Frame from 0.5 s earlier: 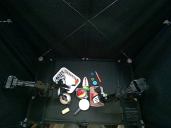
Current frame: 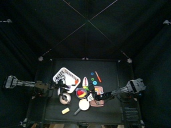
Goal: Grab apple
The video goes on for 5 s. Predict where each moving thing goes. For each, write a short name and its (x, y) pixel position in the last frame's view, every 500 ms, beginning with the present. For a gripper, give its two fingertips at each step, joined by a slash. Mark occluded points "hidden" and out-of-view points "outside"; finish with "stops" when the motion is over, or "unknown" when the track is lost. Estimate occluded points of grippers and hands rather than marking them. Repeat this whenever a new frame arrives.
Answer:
robot's right gripper: (84, 96)/(87, 94) (80, 95)/(84, 92) (79, 94)/(83, 91) (78, 95)/(82, 92) (78, 95)/(82, 91) stops

